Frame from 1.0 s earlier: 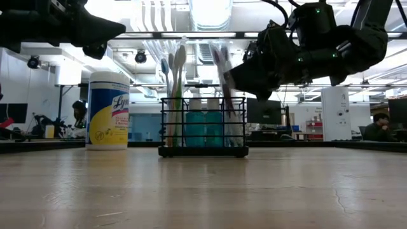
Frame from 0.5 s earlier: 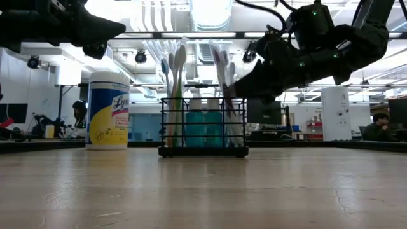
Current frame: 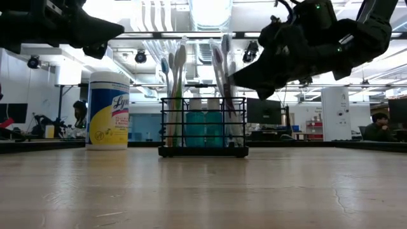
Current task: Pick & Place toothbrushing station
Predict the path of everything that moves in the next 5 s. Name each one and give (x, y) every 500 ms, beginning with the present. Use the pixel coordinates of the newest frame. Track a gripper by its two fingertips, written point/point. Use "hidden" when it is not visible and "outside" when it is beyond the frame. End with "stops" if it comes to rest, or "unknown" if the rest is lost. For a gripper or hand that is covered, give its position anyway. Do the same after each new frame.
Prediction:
plastic-wrapped toothbrush: (228, 86) (229, 89) (229, 93) stops
robot's left gripper: (121, 26)/(121, 26) (121, 30)/(120, 30) (119, 33)/(119, 33) (108, 29)/(108, 29) (102, 51)/(102, 51) (101, 62)/(101, 62) (99, 61)/(99, 61) (99, 61)/(99, 61) (100, 56)/(99, 56) stops
robot's right gripper: (228, 80)/(228, 82) (231, 81)/(231, 84) (246, 54)/(245, 57) (283, 25)/(283, 25) (307, 18)/(307, 18) (313, 38)/(313, 38) (311, 48)/(310, 48) (311, 48)/(310, 48) (309, 52)/(309, 53) (306, 56)/(306, 56) (306, 51)/(306, 51)

